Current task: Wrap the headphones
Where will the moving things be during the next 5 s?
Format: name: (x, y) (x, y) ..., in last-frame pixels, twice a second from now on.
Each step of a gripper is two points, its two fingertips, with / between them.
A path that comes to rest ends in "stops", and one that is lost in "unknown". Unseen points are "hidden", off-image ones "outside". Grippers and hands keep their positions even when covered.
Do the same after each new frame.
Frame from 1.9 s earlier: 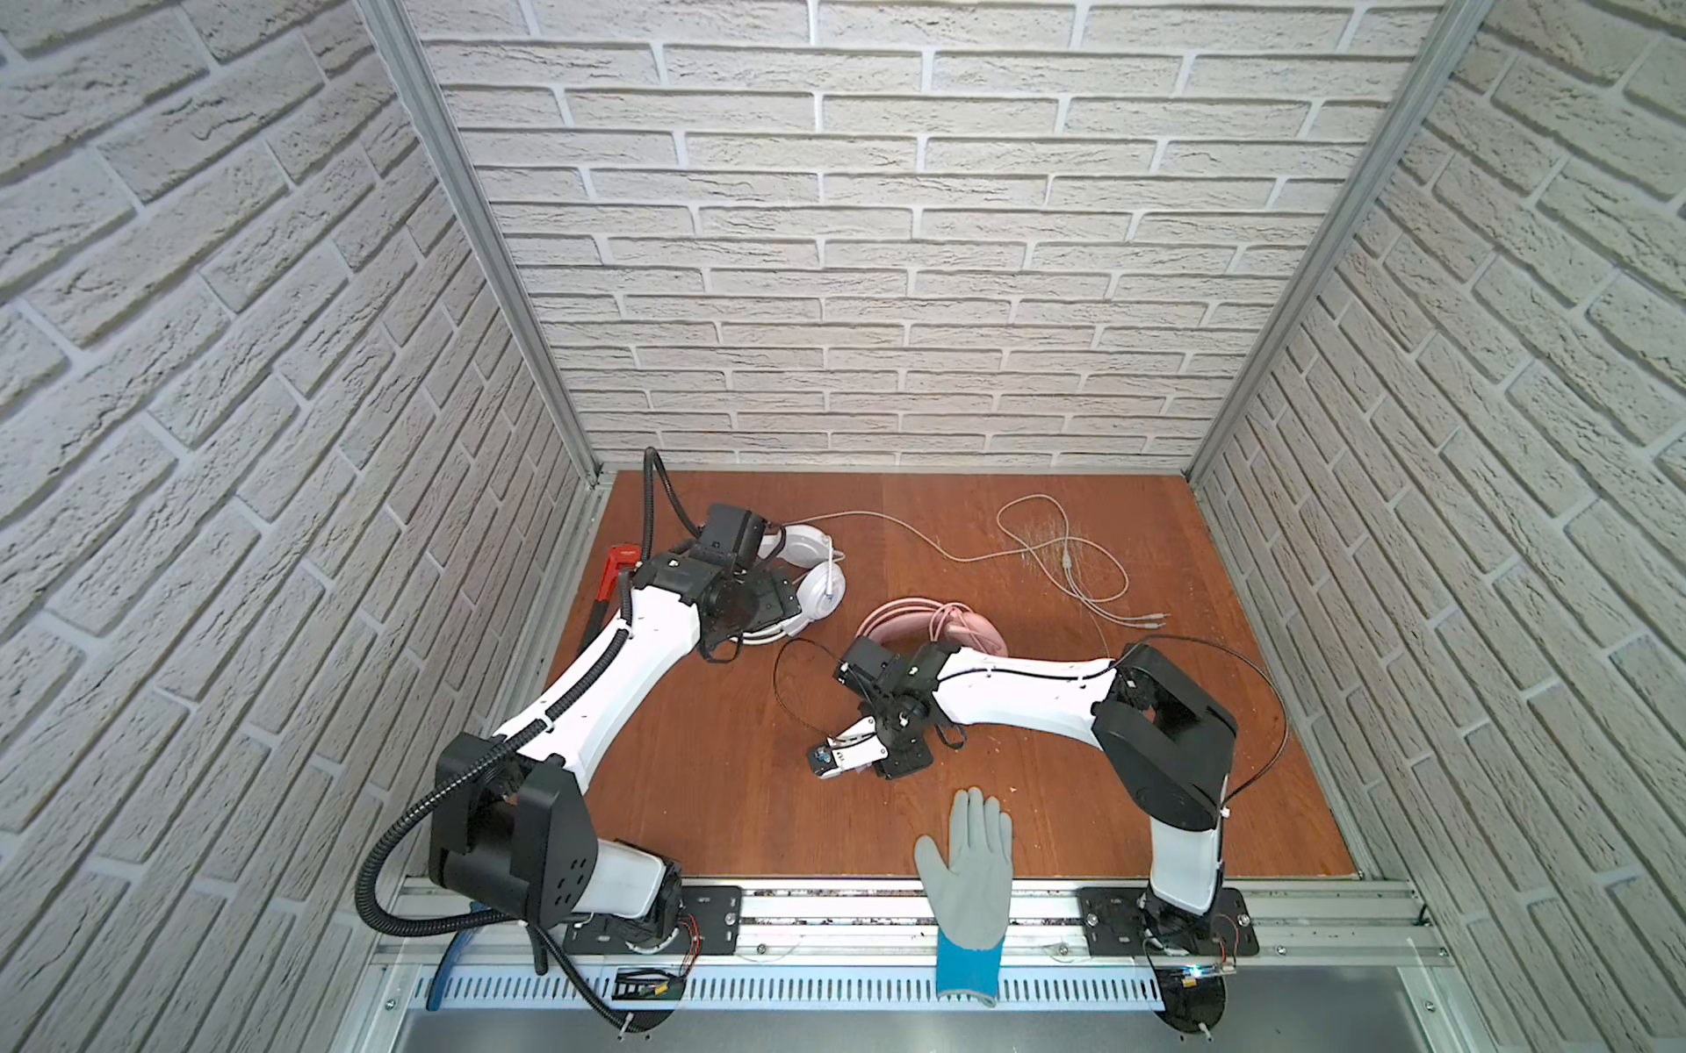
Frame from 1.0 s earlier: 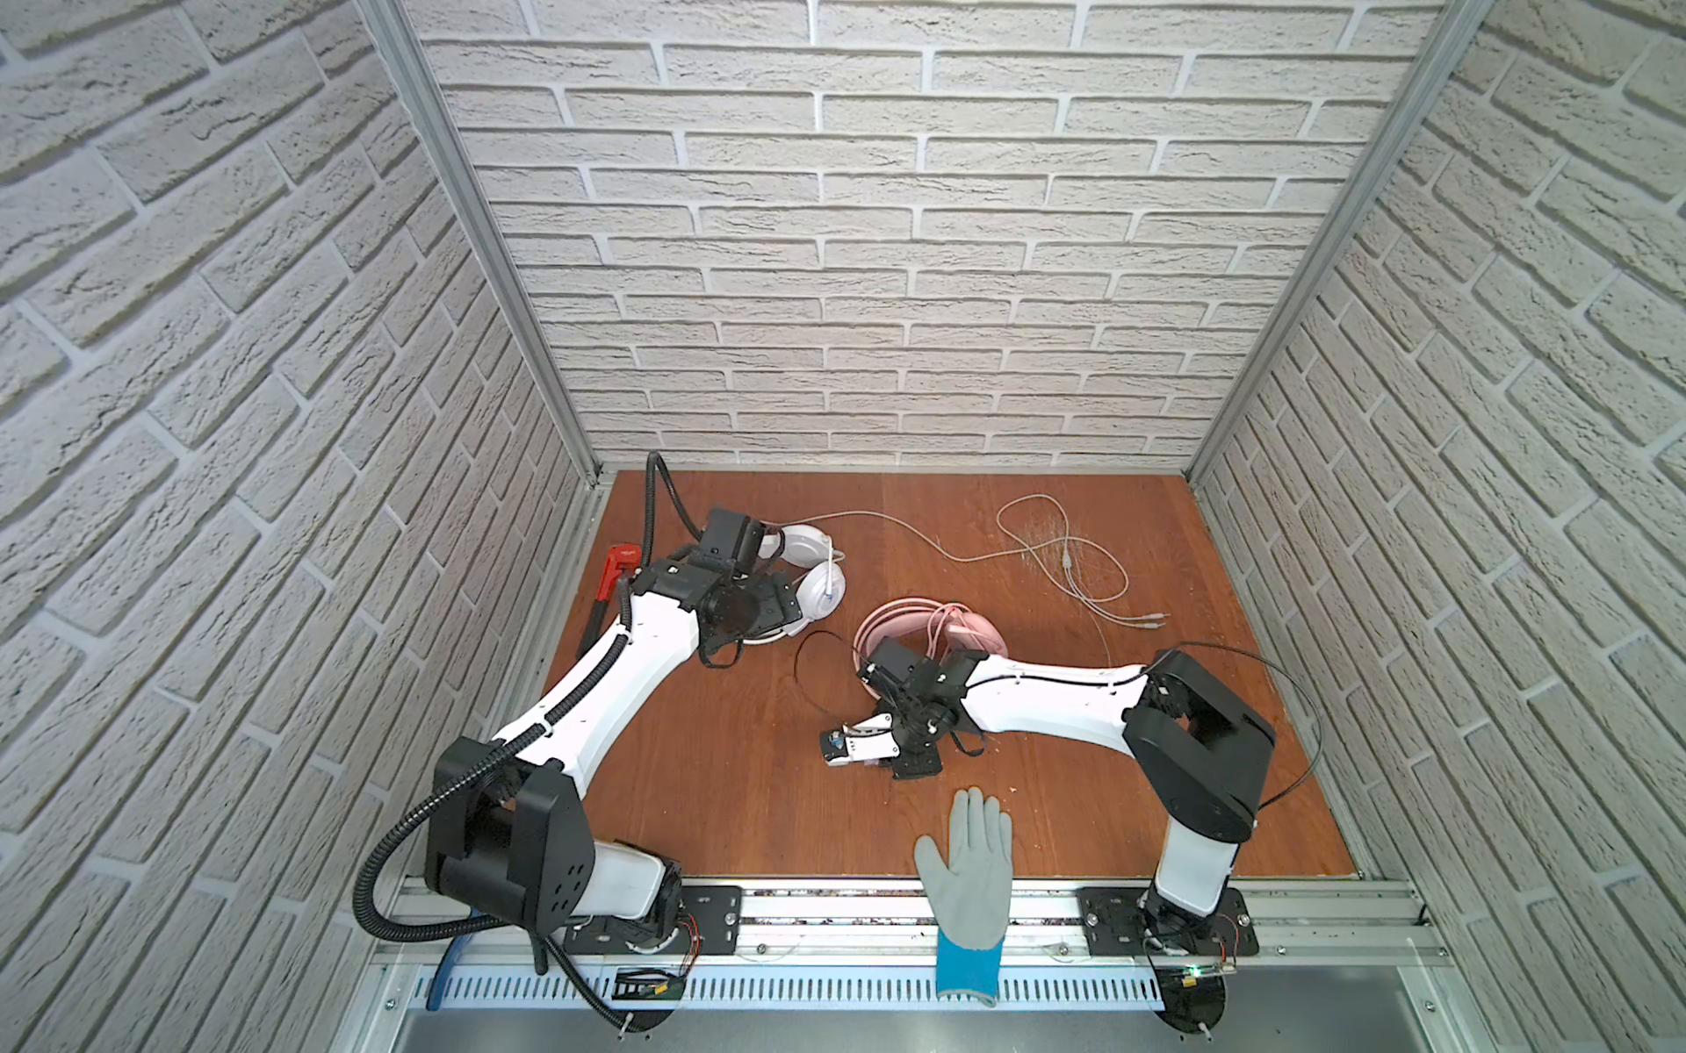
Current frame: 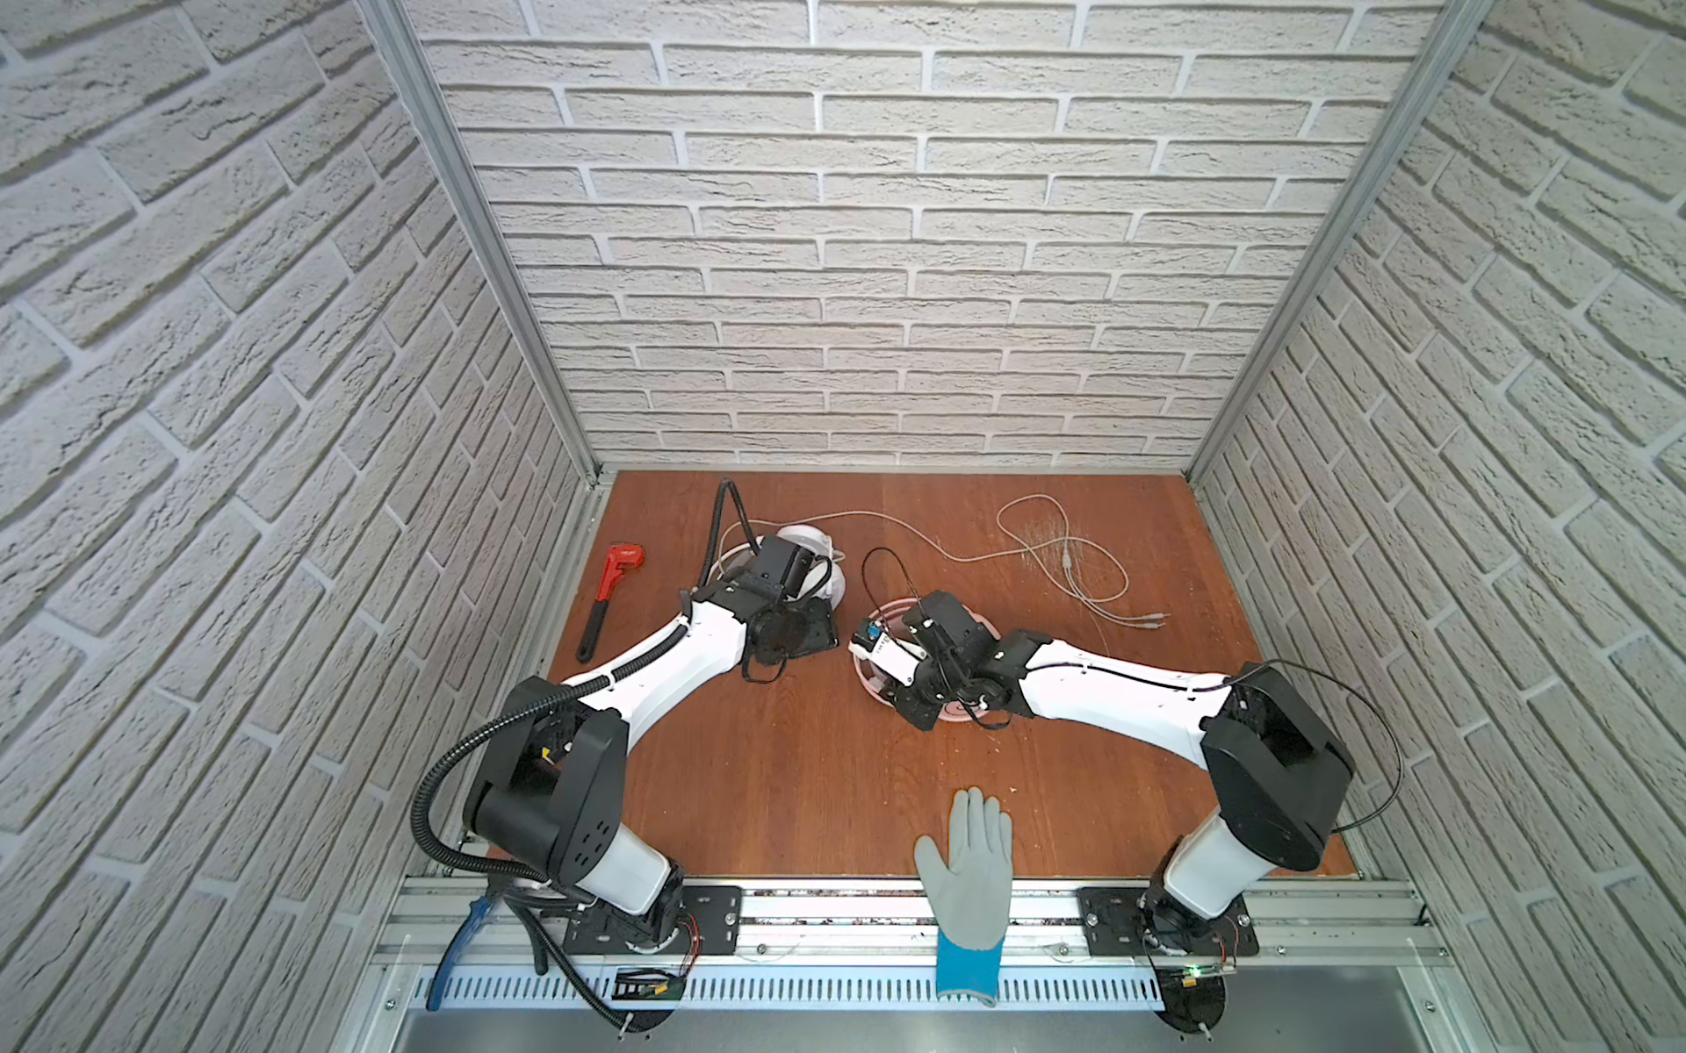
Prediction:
right gripper: (896, 708)/(906, 716) (890, 690)/(901, 698) (888, 682)/(898, 687) (889, 676)/(899, 679) (894, 673)/(905, 676) (899, 670)/(909, 673) (901, 661)/(911, 666) (907, 668)/(917, 672) (913, 675)/(923, 678) (910, 662)/(923, 667) (964, 620)/(976, 632)

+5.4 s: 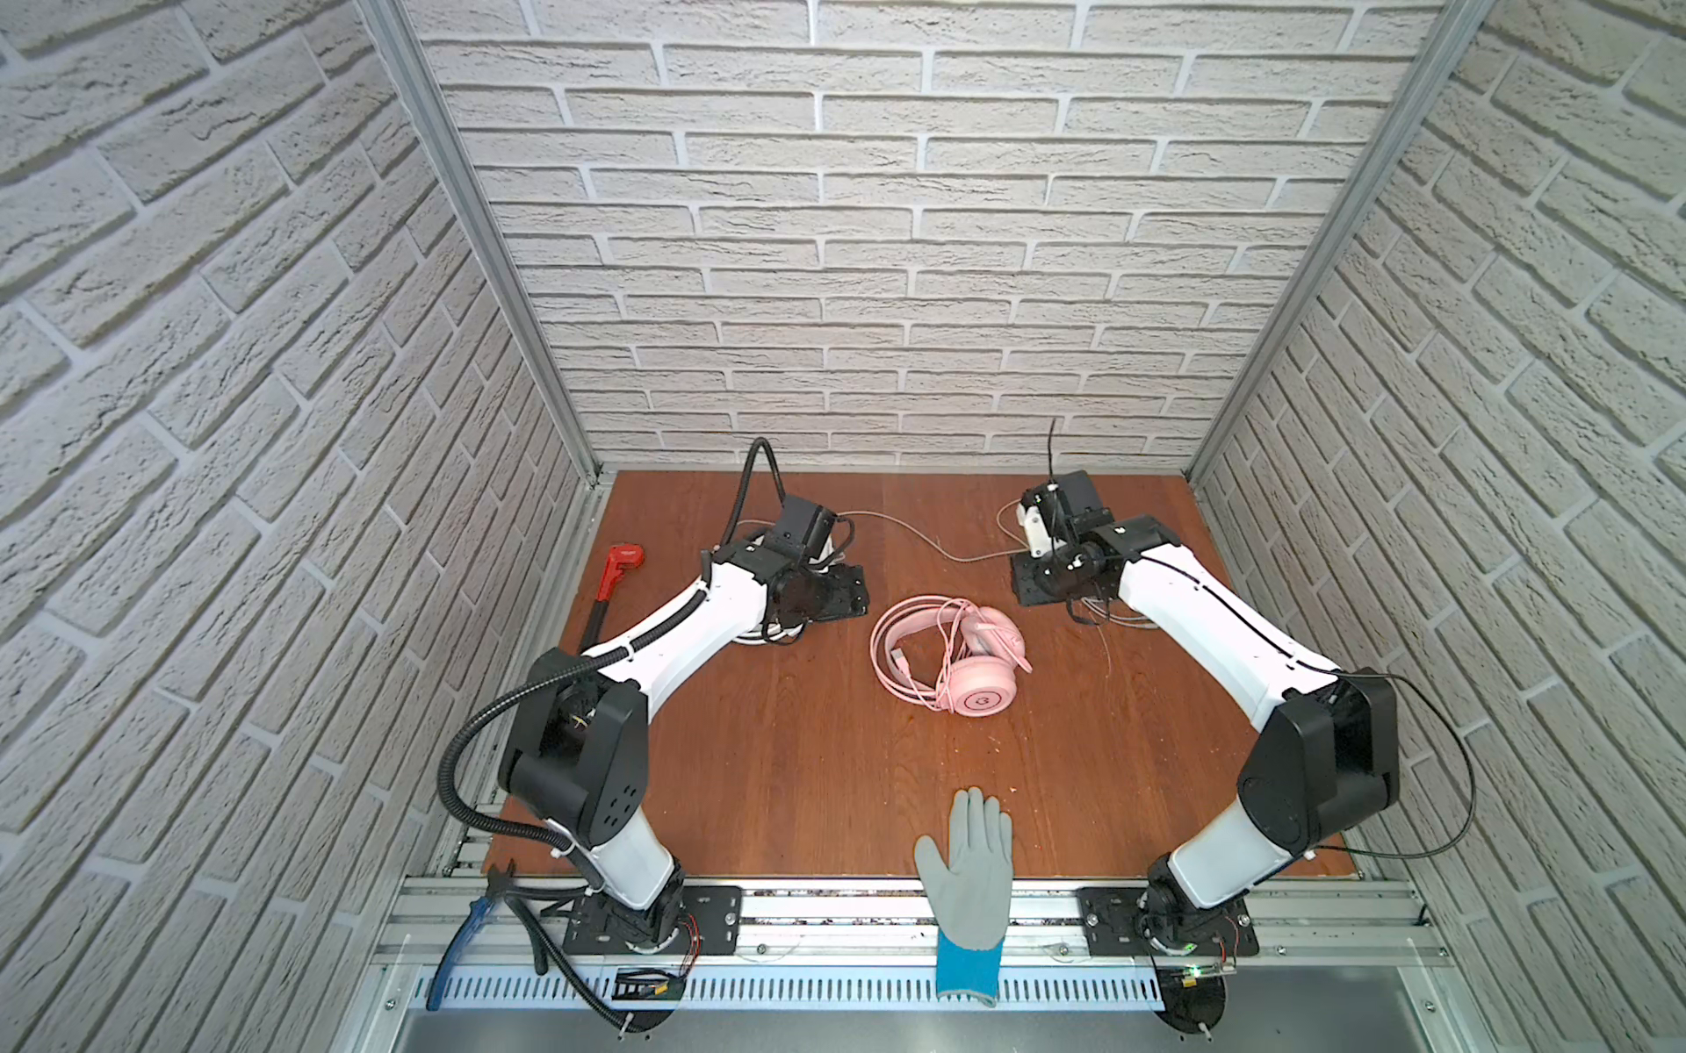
pink headphones: (948, 655) (947, 657) (932, 667) (907, 683) (887, 695) stops
left gripper: (861, 613)/(867, 595) (887, 627)/(897, 613) (877, 645)/(891, 638) (851, 665)/(867, 660) (826, 675)/(843, 670) (815, 632)/(830, 619) (732, 590)/(743, 569) (729, 607)/(743, 583) (722, 615)/(739, 592) (720, 603)/(730, 590) (731, 574)/(737, 564)
right gripper: (1014, 584)/(1025, 603) (1019, 609)/(1031, 626) (991, 623)/(1004, 639) (960, 629)/(973, 645) (936, 637)/(949, 651) (932, 628)/(943, 643) (959, 590)/(967, 613) (969, 600)/(977, 624) (969, 601)/(978, 625) (969, 609)/(980, 632) (980, 608)/(990, 632)

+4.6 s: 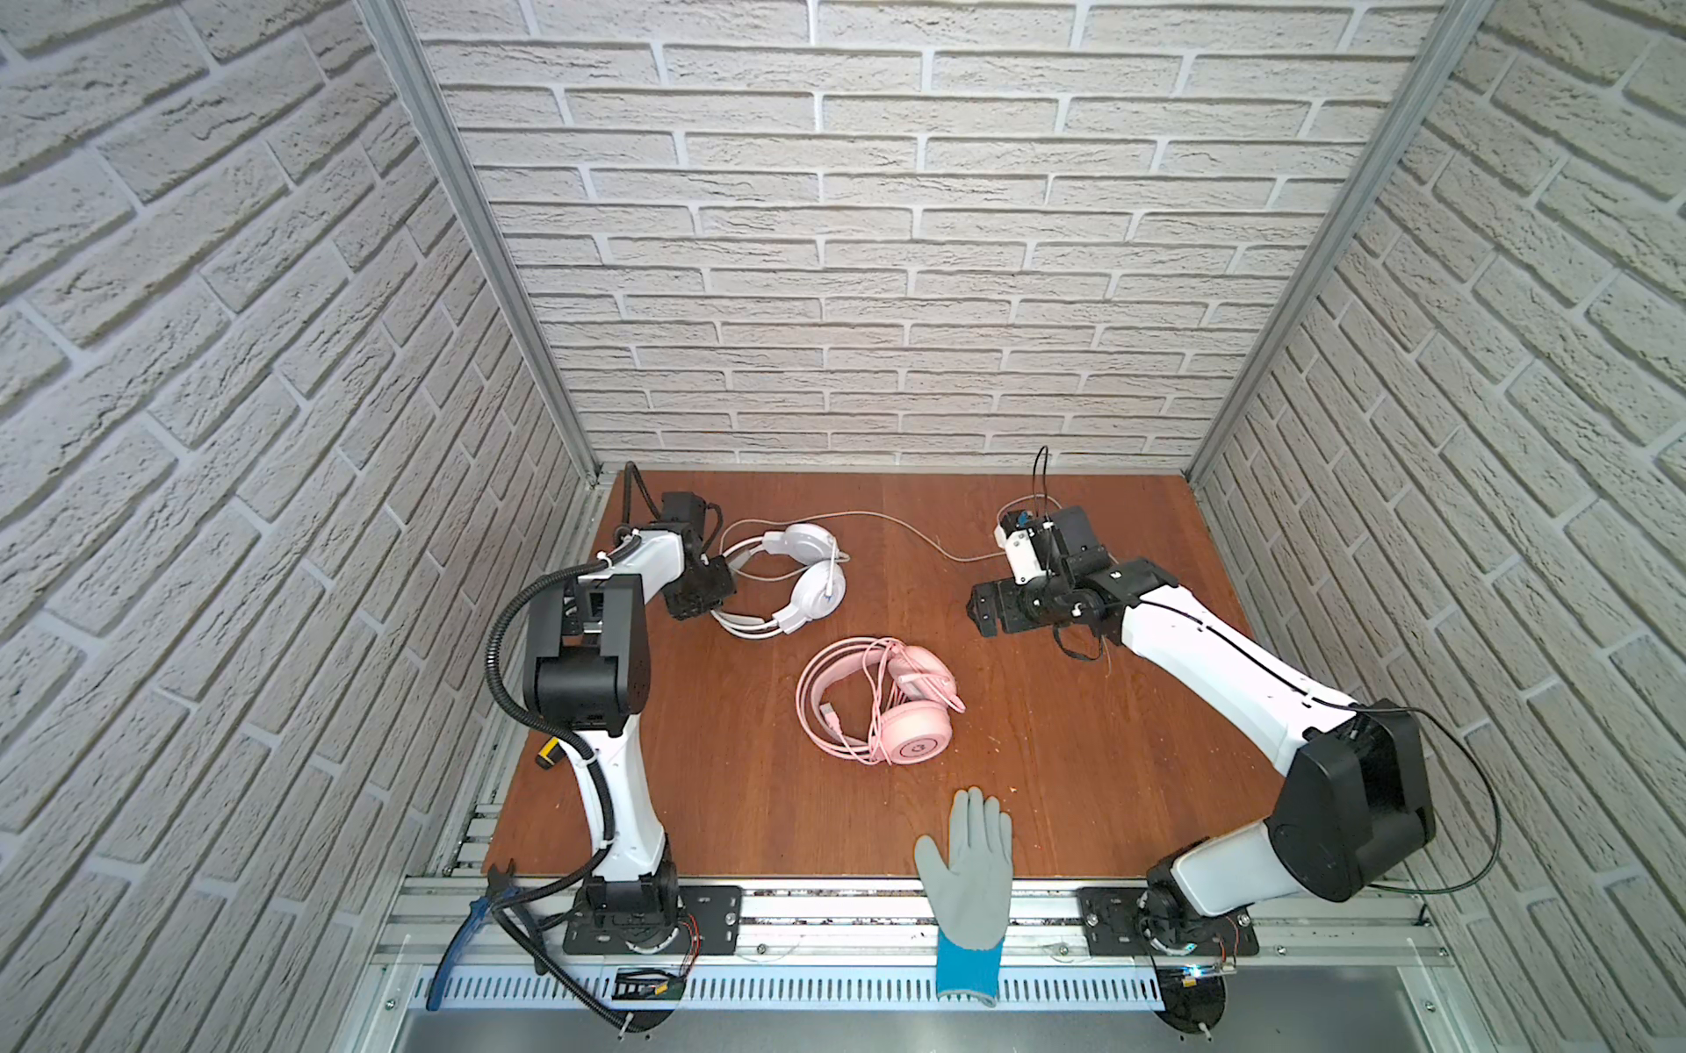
white headphones with cable: (782, 579) (800, 553) (840, 533) (866, 528) (891, 527) (902, 529) (911, 533) (901, 547) (899, 548) (904, 522) (893, 484)
left gripper: (719, 600)/(727, 590) (735, 565)/(741, 554) (776, 525)/(781, 514) (797, 504)/(800, 494) (823, 493)/(826, 482) (836, 498)/(838, 487) (845, 501)/(847, 491) (834, 517)/(836, 507) (830, 522)/(833, 511) (832, 509)/(834, 499) (819, 497)/(822, 486)
right gripper: (969, 611)/(980, 634) (983, 607)/(994, 630) (979, 590)/(992, 613) (964, 564)/(975, 588) (945, 572)/(953, 592) (861, 541)/(871, 557) (861, 526)/(869, 539) (930, 518)/(937, 530) (975, 534)/(980, 543) (973, 576)/(978, 584) (951, 590)/(956, 598)

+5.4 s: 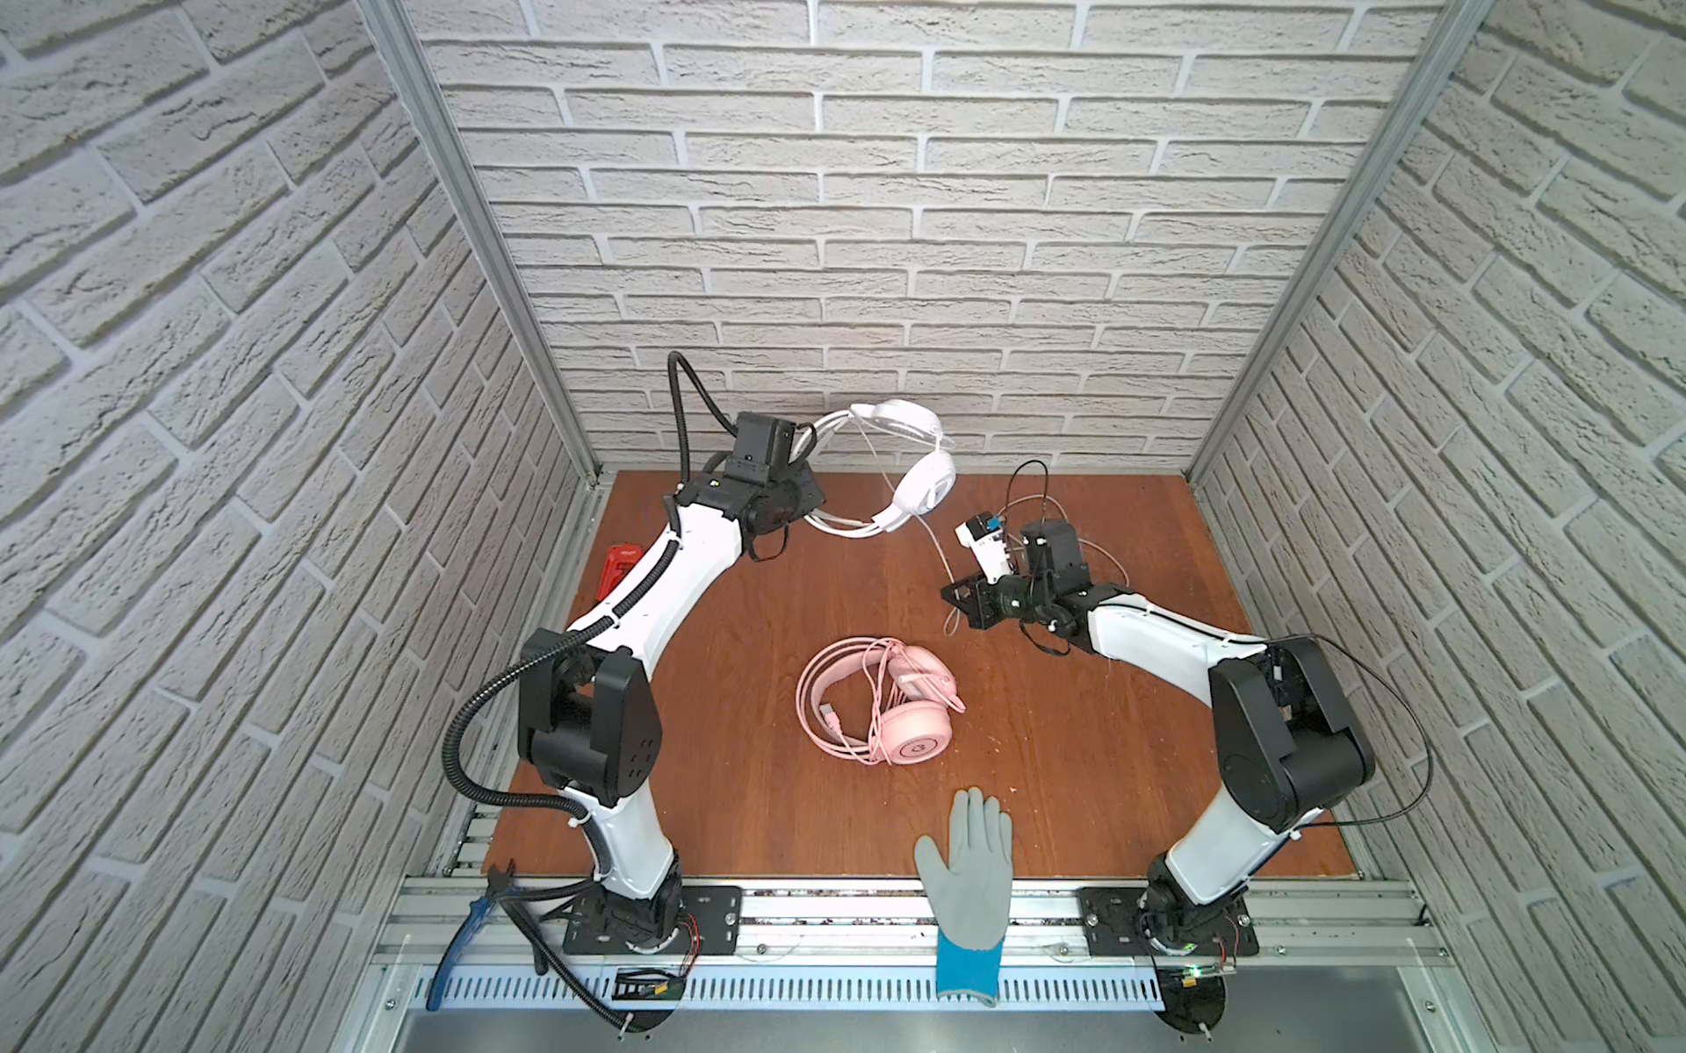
white headphones with cable: (877, 469) (880, 492) (882, 516) (892, 536) (902, 553) (908, 558) (913, 556) (916, 572) stops
left gripper: (811, 495)/(814, 484) (818, 511)/(823, 501) (825, 526)/(833, 519) (834, 536)/(844, 530) (842, 546)/(853, 541) (847, 550)/(858, 544) stops
right gripper: (943, 592)/(948, 600) (942, 588)/(947, 596) (940, 584)/(946, 592) (947, 583)/(952, 591) (946, 573)/(951, 581) (941, 558)/(946, 566) (940, 543)/(946, 551) (955, 519)/(961, 526) (974, 509)/(979, 517) (971, 519)/(976, 527) (995, 538)/(998, 546)

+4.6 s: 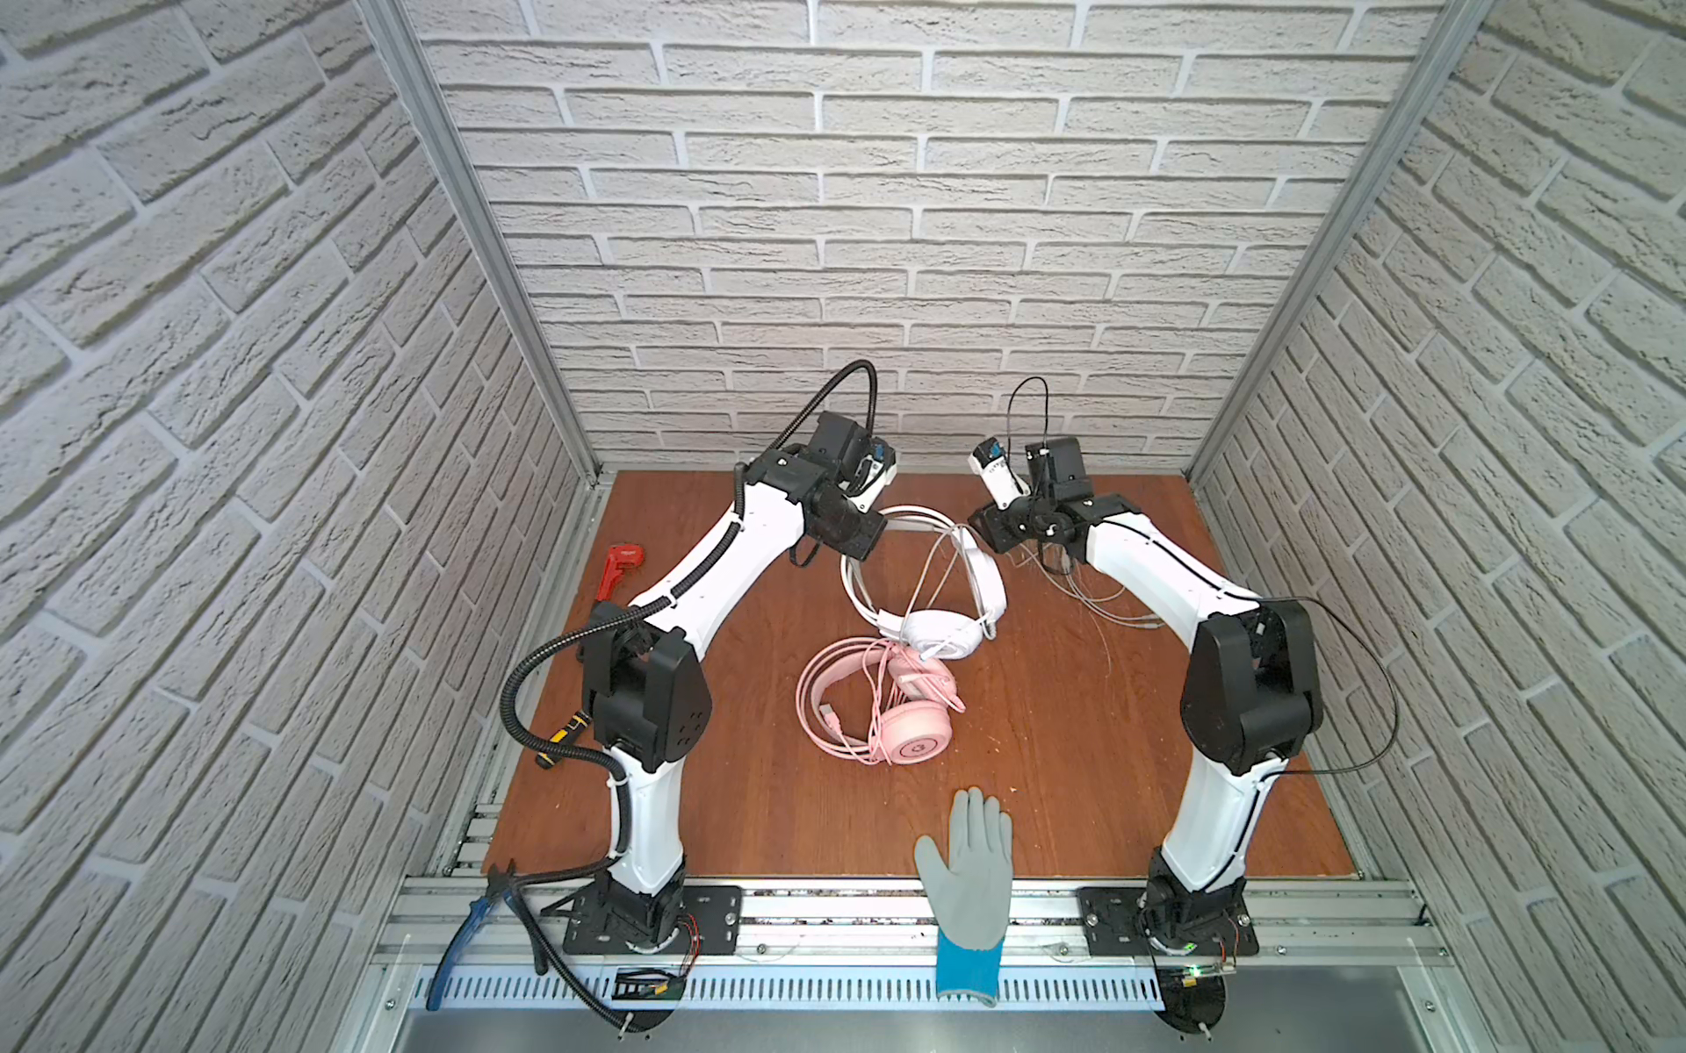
white headphones with cable: (922, 582) (919, 579) (922, 577) (926, 541) (930, 505) (919, 473) (898, 455) (867, 452) (855, 448) (875, 457) (897, 465)
left gripper: (861, 555)/(869, 545) (859, 553)/(867, 542) (859, 550)/(867, 540) (857, 521)/(863, 511) (859, 490)/(861, 479) (847, 469)/(850, 459) (827, 465)/(830, 454) (803, 477)/(805, 467) (793, 480)/(796, 469) (807, 479)/(809, 468) (823, 474)/(826, 463)
right gripper: (969, 521)/(975, 529) (1001, 542)/(1004, 550) (985, 542)/(988, 550) (982, 551)/(987, 559) (980, 563)/(985, 571) (954, 562)/(958, 570) (951, 577)/(954, 585) (943, 596)/(947, 604) (925, 601)/(929, 610) (909, 567)/(913, 579) (882, 547)/(887, 559)

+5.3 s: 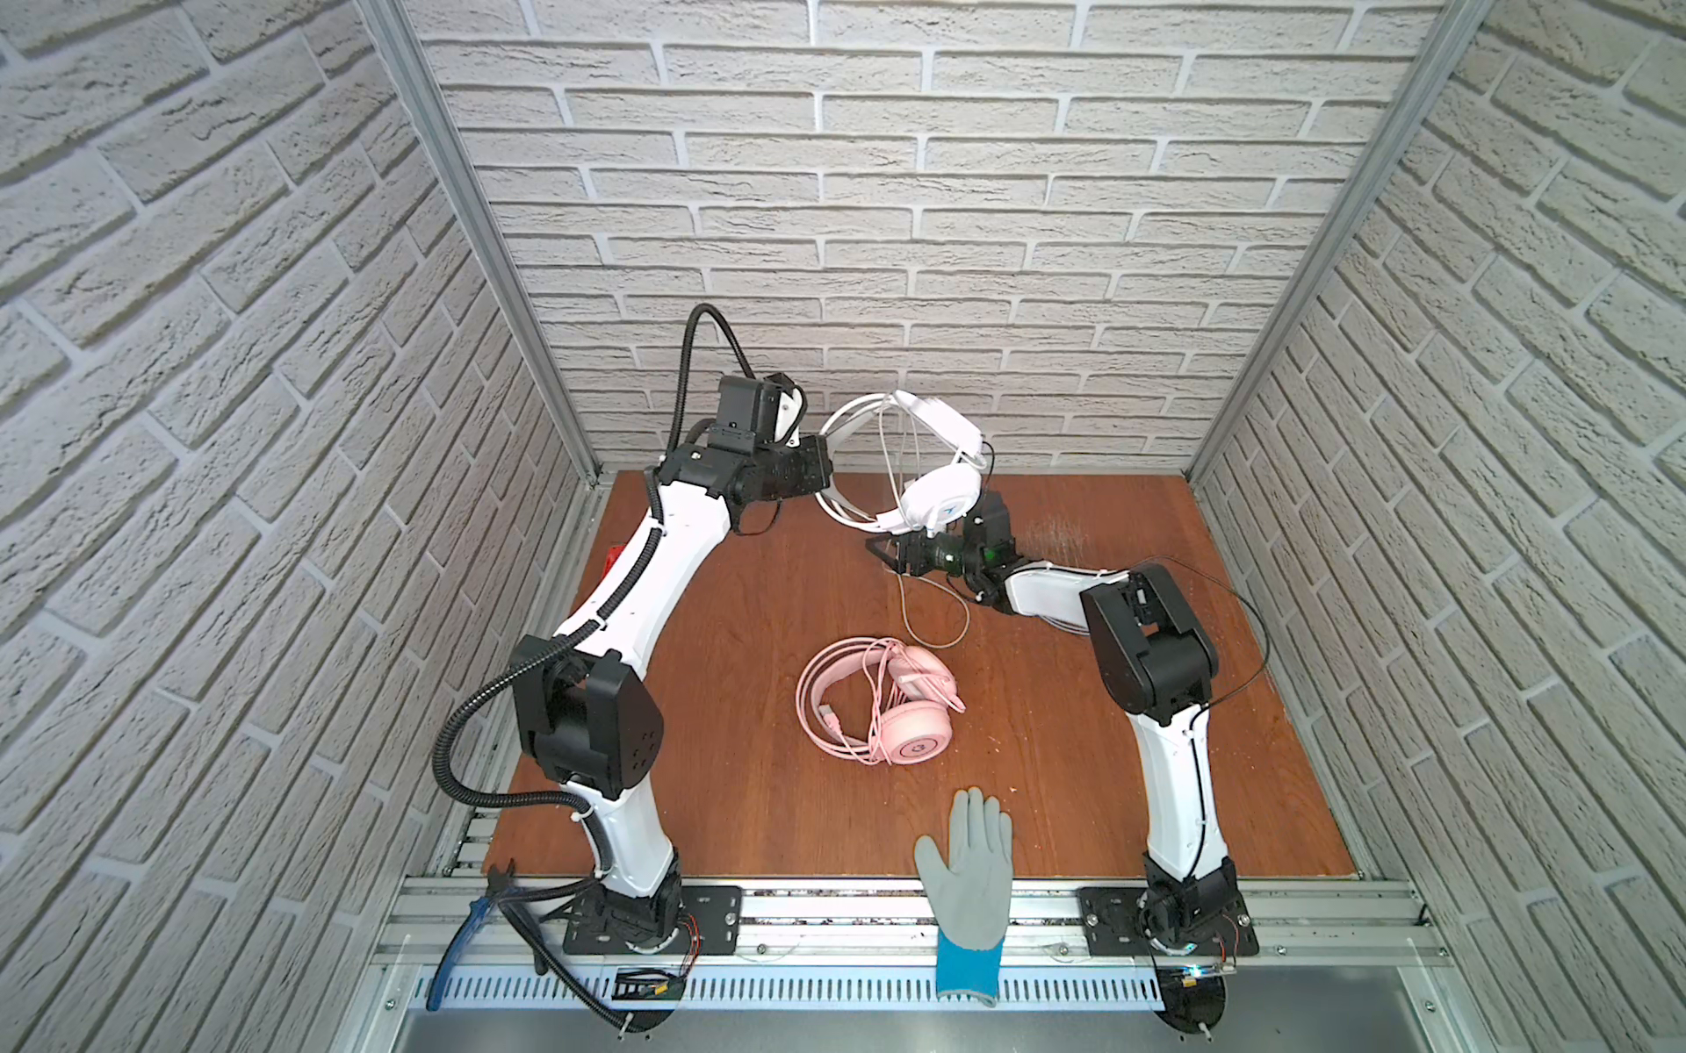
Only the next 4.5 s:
white headphones with cable: (898, 463) (882, 460) (866, 457) (854, 466) (877, 492) (891, 510) (896, 524) (900, 537) (907, 546) (917, 560)
left gripper: (825, 474)/(827, 463) (811, 477)/(814, 466) (798, 480)/(801, 469) (790, 491)/(795, 480) (813, 510)/(821, 501) (834, 515)/(844, 510) (840, 522)/(850, 516) (842, 529)/(853, 524) (846, 532)/(857, 527) (856, 540)/(867, 535)
right gripper: (869, 542)/(875, 553) (883, 565)/(889, 574) (898, 587)/(903, 595) (915, 600)/(920, 608) (936, 615)/(941, 623) (945, 617)/(950, 624) (945, 603)/(950, 610) (944, 586)/(949, 594) (943, 564)/(949, 572) (943, 532)/(951, 540)

